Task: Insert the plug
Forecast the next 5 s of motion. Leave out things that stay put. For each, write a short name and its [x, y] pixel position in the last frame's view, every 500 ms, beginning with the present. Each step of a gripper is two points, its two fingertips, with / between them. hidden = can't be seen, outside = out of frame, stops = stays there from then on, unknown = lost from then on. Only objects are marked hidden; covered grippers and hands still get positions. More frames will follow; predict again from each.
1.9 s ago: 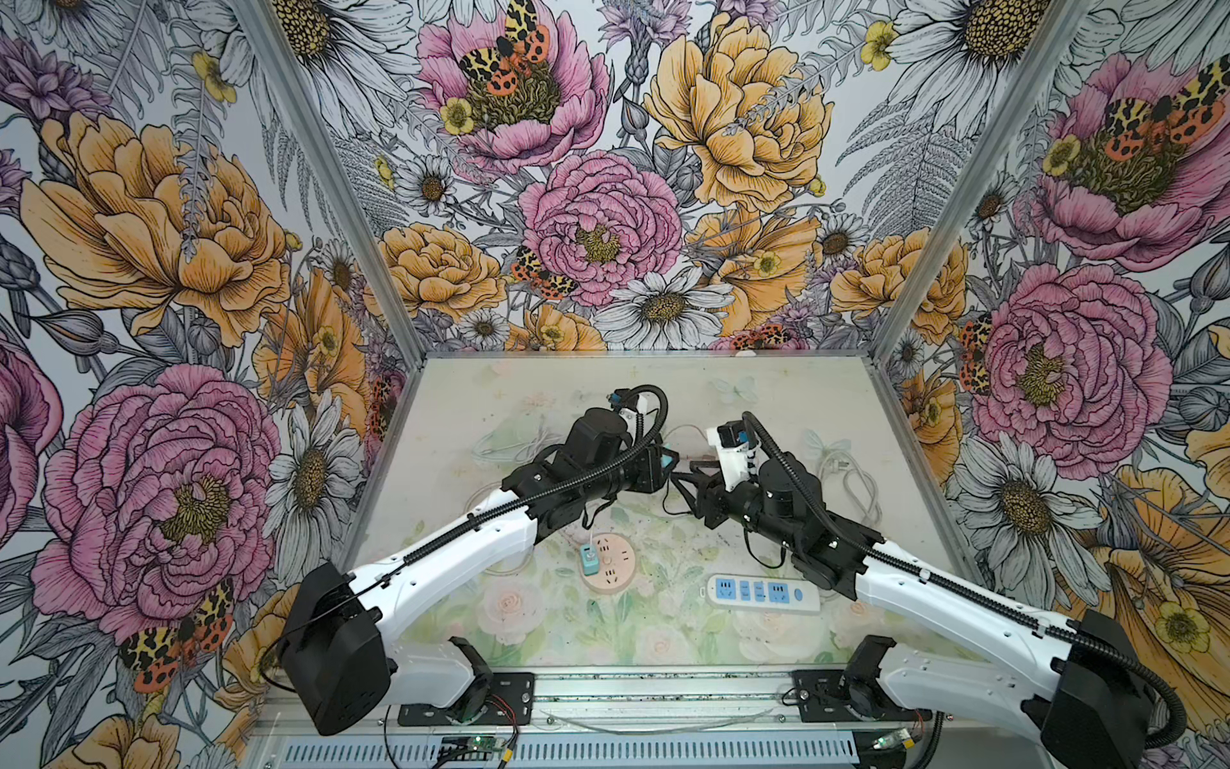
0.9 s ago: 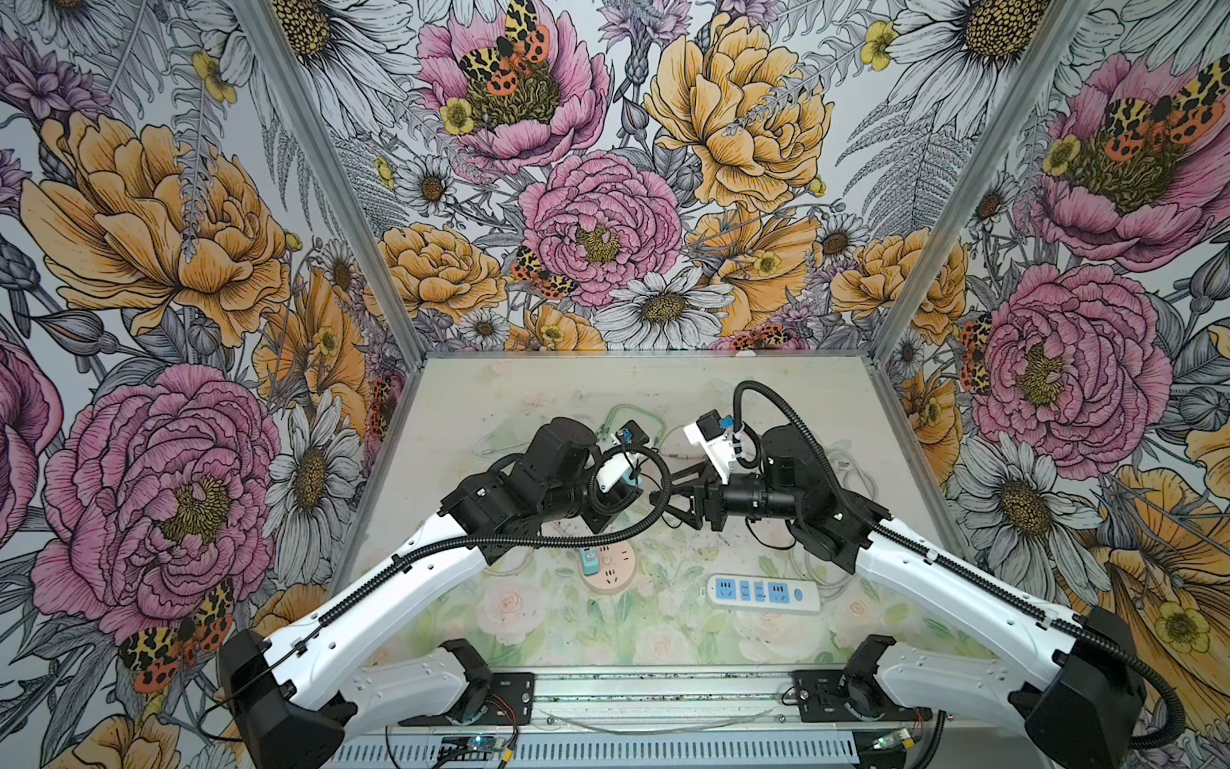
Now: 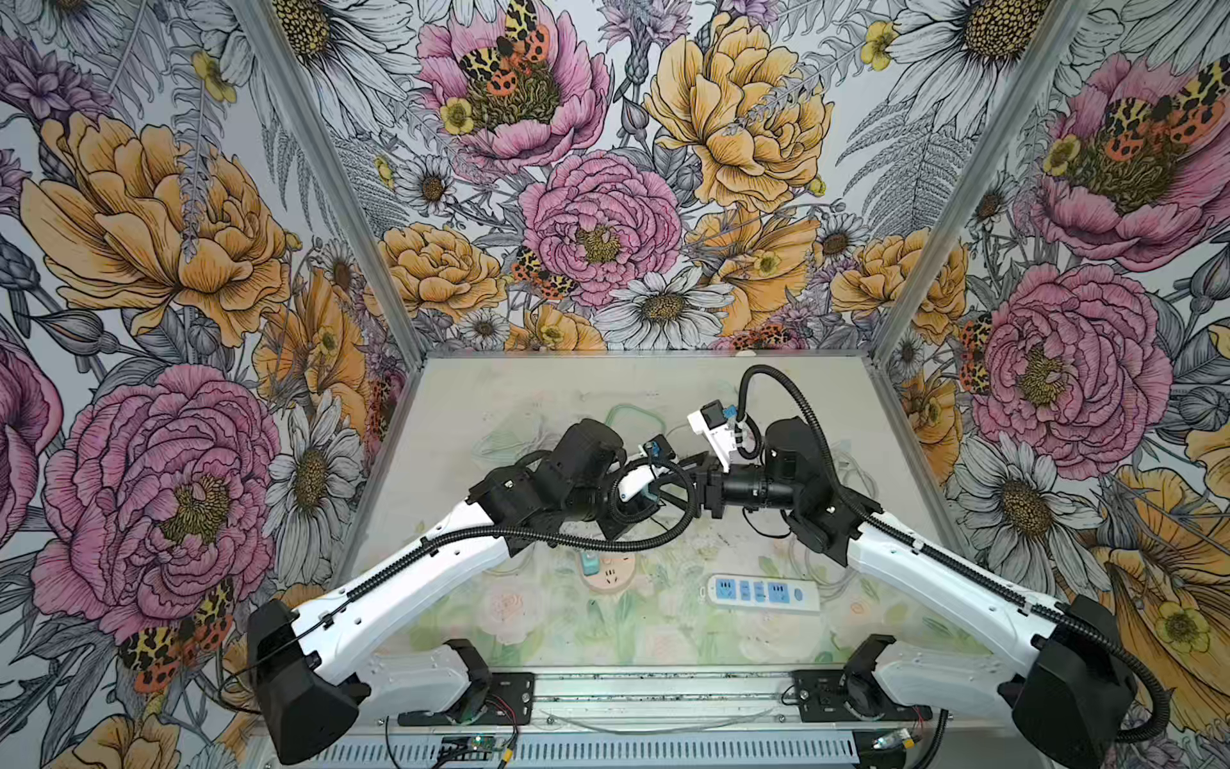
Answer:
left gripper: [663, 483]/[657, 500] [673, 484]/[667, 502] [679, 484]/[673, 503] [682, 485]/[676, 504] [681, 486]/[675, 504] [673, 482]/[668, 503] [661, 476]/[655, 500] [631, 467]/[625, 491] [578, 458]/[575, 481] [563, 458]/[562, 480] [598, 459]/[595, 477]

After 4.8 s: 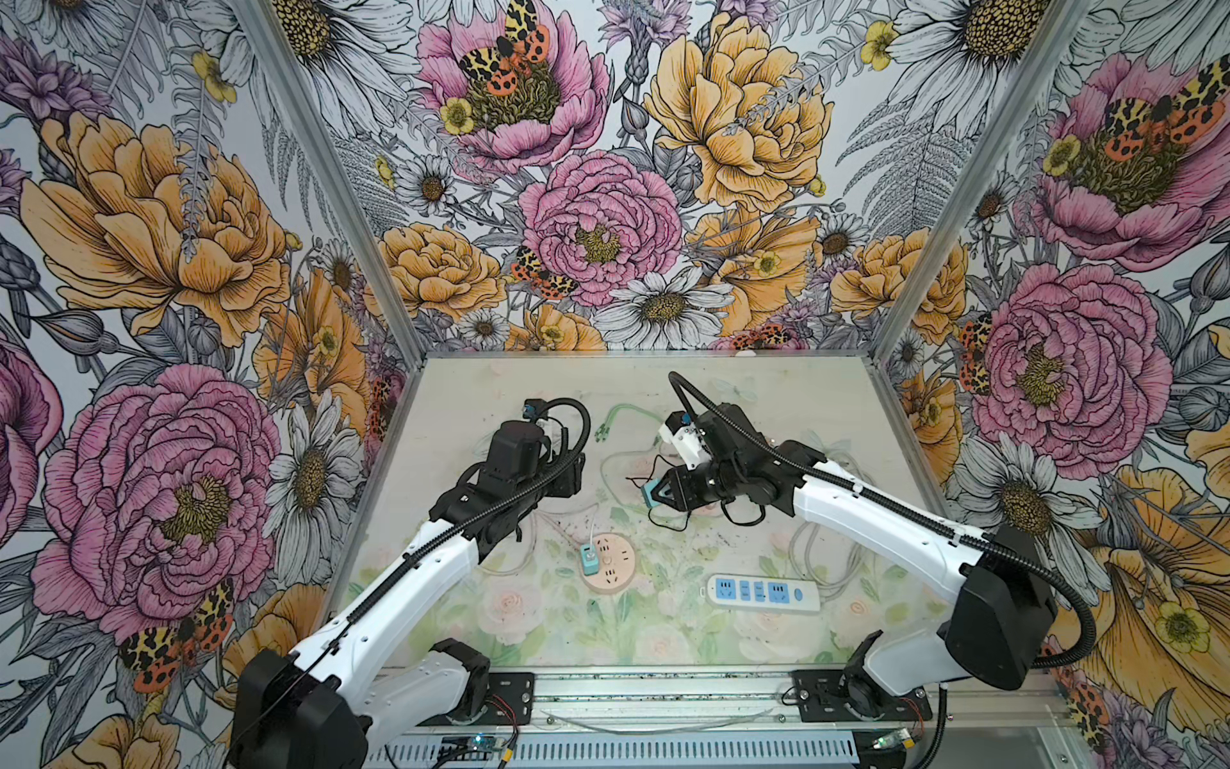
teal charger plug with black cable: [655, 490] [658, 484] [658, 482] [658, 486] [659, 490] [648, 497] [623, 512] [616, 523] [624, 535] [627, 542] [628, 546]
left gripper: [582, 458]/[580, 479] [621, 460]/[618, 474] [648, 465]/[644, 475] [648, 458]/[645, 467] [635, 426]/[633, 434] [603, 411]/[601, 421] [579, 429]/[577, 438] [583, 439]/[579, 446] [588, 449]/[583, 457] stops
right gripper: [661, 481]/[655, 498] [664, 476]/[658, 492] [665, 474]/[659, 490] [665, 477]/[659, 494] [666, 481]/[659, 498] [655, 488]/[649, 505] [630, 502]/[623, 519] [624, 514]/[618, 531] [630, 526]/[626, 542] [631, 533]/[630, 549] [630, 537]/[632, 553]

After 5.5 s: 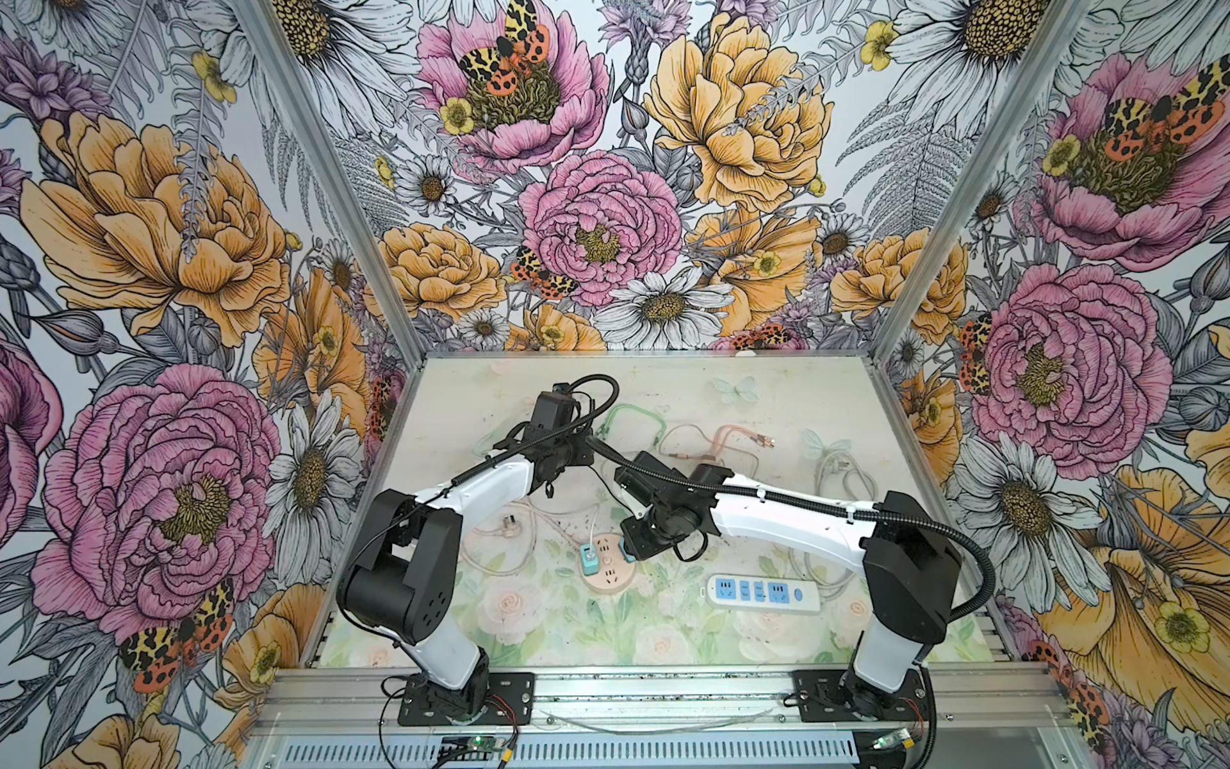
left gripper: [592, 456]/[586, 463] [588, 454]/[582, 461] [586, 454]/[580, 462] [584, 456]/[578, 463] [584, 456]/[578, 463] [583, 456]/[577, 463] [582, 456]/[577, 463] [581, 456]/[575, 463] [574, 456]/[568, 463] [565, 459]/[559, 469] [563, 467]/[557, 477]

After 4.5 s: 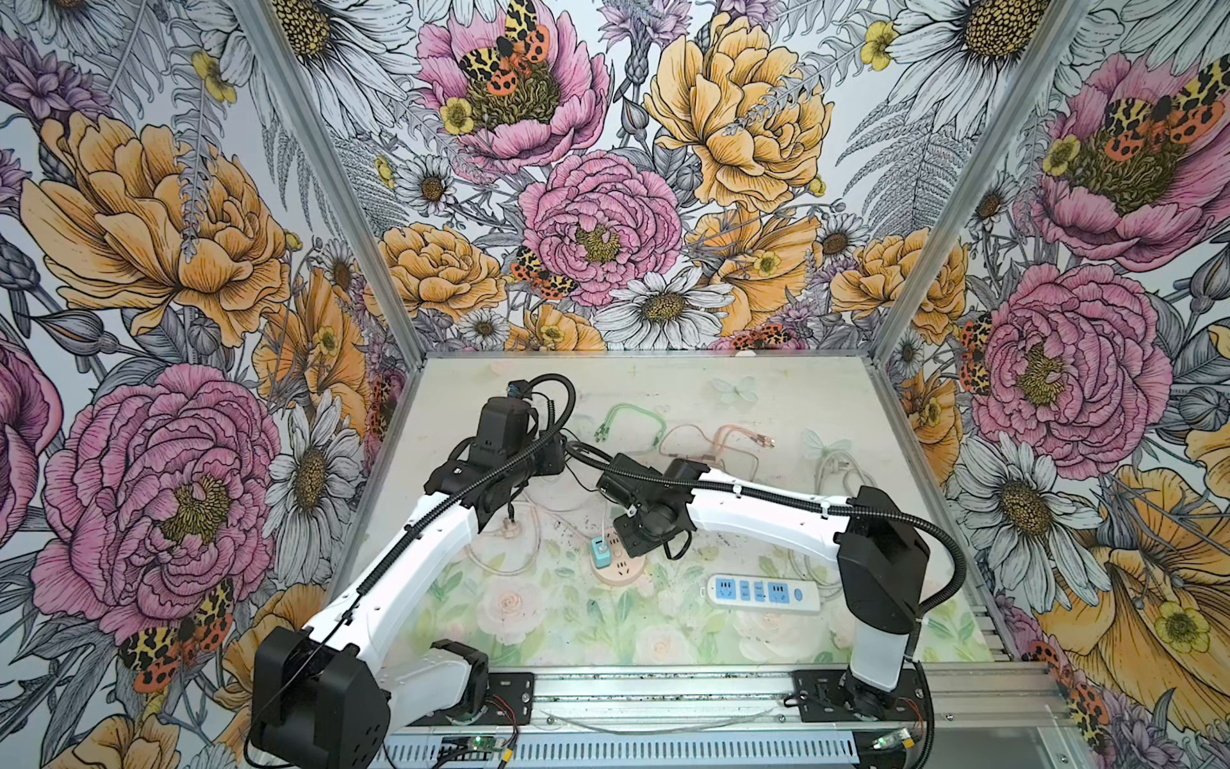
left gripper: [565, 459]/[559, 469] [563, 467]/[557, 477] [567, 471]/[561, 481] [555, 473]/[549, 483] [553, 474]/[544, 488] [548, 475]/[539, 490] [545, 475]/[535, 490] [546, 482]/[537, 498] [553, 499]/[545, 517] [574, 513]/[566, 532] [585, 522]/[576, 539]
right gripper: [625, 536]/[632, 554] [619, 536]/[627, 554] [619, 536]/[627, 554] [615, 536]/[623, 554] [612, 536]/[620, 554] [608, 536]/[615, 554] stops

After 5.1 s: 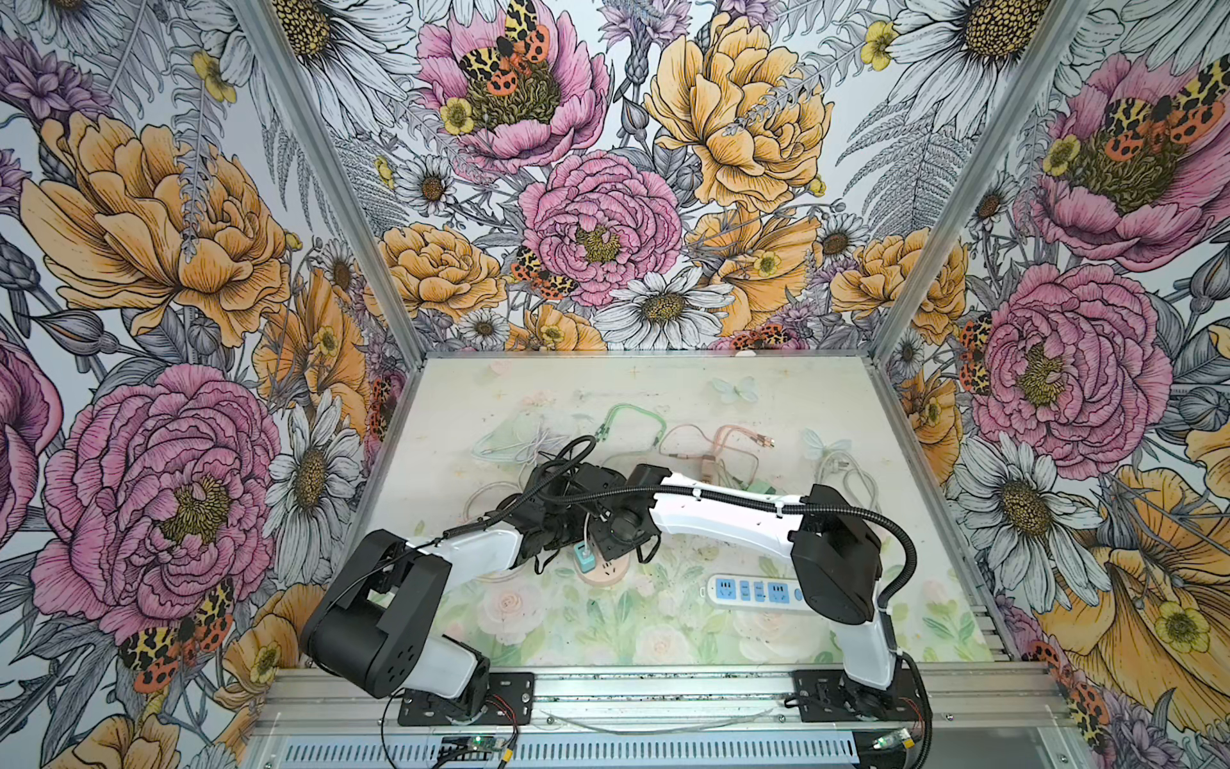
round pink power socket: [602, 556] [603, 558] [604, 558] [605, 558] [605, 558] [605, 558] [605, 558] [605, 558] [599, 557] [586, 556] [574, 556]
left gripper: [586, 523]/[577, 540] [573, 519]/[564, 536] [556, 511]/[548, 528] [548, 508]/[539, 525] [546, 503]/[536, 520] [563, 479]/[553, 496] [649, 479]/[635, 491] [695, 537]/[680, 549] [686, 563]/[670, 574] [657, 567]/[640, 576] [628, 571]/[609, 579]
right gripper: [602, 540]/[609, 558] [603, 543]/[611, 560] [604, 545]/[612, 562] [607, 553]/[618, 570] [625, 557]/[639, 577] [683, 529]/[696, 550] [763, 482]/[769, 501] [779, 476]/[783, 496] [774, 476]/[779, 497] [770, 478]/[776, 499] [765, 480]/[773, 502]

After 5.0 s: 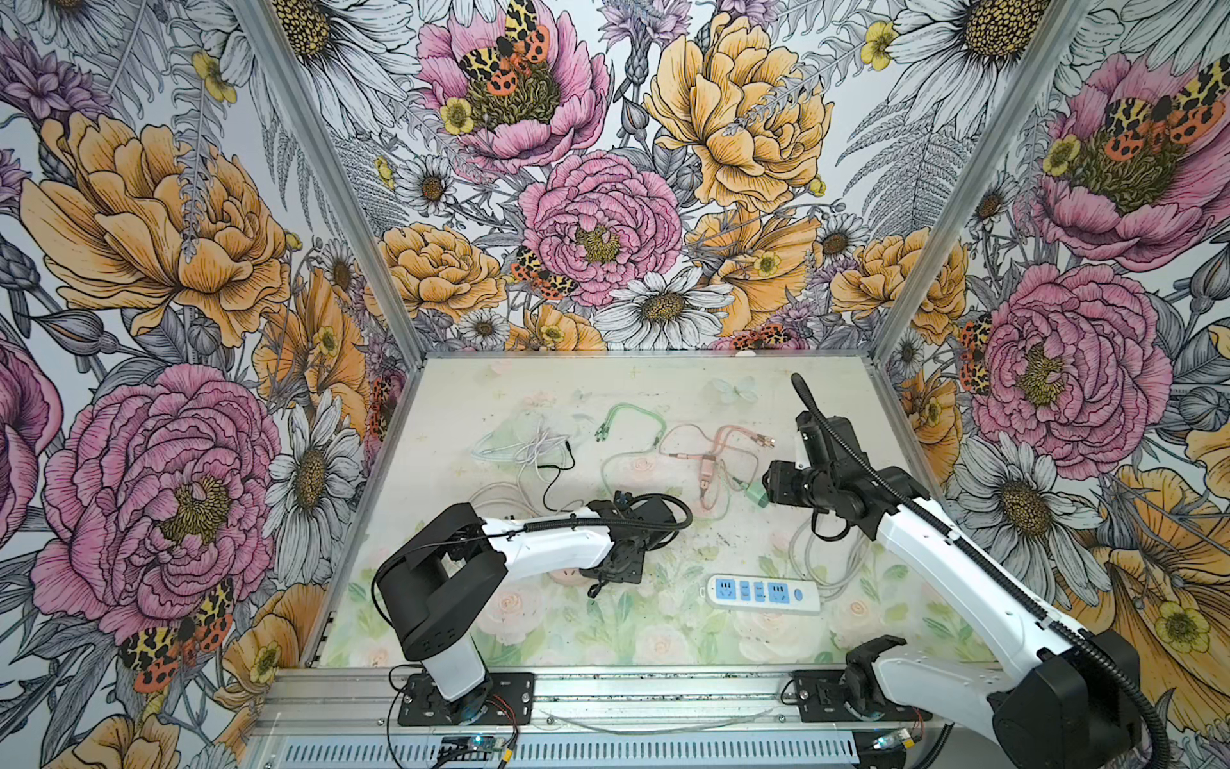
left gripper: [627, 571]/[607, 579] [652, 536]/[634, 546] [677, 501]/[660, 513] [684, 459]/[667, 467] [694, 444]/[678, 450] [705, 427]/[696, 427] [709, 427]/[700, 427] [701, 442]/[692, 442] stops

